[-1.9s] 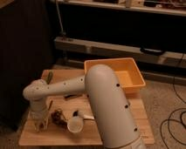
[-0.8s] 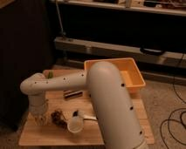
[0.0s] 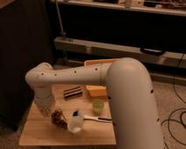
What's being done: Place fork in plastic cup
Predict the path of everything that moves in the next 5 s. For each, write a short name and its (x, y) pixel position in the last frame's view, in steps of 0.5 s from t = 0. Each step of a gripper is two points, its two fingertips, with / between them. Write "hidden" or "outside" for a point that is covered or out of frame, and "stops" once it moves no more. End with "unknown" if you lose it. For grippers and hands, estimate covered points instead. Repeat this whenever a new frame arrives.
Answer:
metal fork: (47, 108) (49, 105) (53, 103) (58, 103) (52, 112) (44, 119) stops
robot's right gripper: (46, 117)/(44, 117) (48, 113)/(46, 113) (47, 106)/(46, 107) (51, 96)/(50, 97) (54, 92)/(52, 92) (58, 92)/(54, 91) (60, 97)/(42, 96) (57, 102)/(33, 101) (57, 105)/(34, 103) (56, 107)/(34, 106) (52, 107)/(38, 107)

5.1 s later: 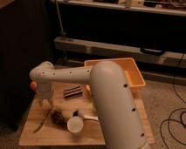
metal fork: (44, 119) (44, 119) (44, 119) (44, 119) (44, 119) (47, 120) (50, 117) (57, 107) (69, 95) (81, 96) (82, 96)
robot's right gripper: (51, 107)/(38, 107) (51, 108)/(40, 107) (54, 109)/(43, 109) (55, 110)/(44, 110) (55, 111)/(44, 110) (51, 111)/(47, 110) (53, 107)/(49, 107) (59, 95)/(55, 94) (72, 85)/(68, 84) (85, 84)/(81, 83) (85, 84)/(81, 83)

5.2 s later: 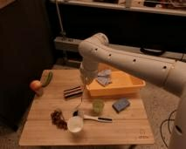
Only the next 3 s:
metal fork: (82, 96) (92, 88) (99, 87) (103, 89) (105, 93) (105, 95) (103, 98)
robot's right gripper: (86, 84)/(82, 83) (97, 79)/(93, 77) (105, 78)/(101, 76) (108, 81)/(104, 79) (109, 85)/(105, 84) (112, 90)/(101, 85) (115, 92)/(96, 83)

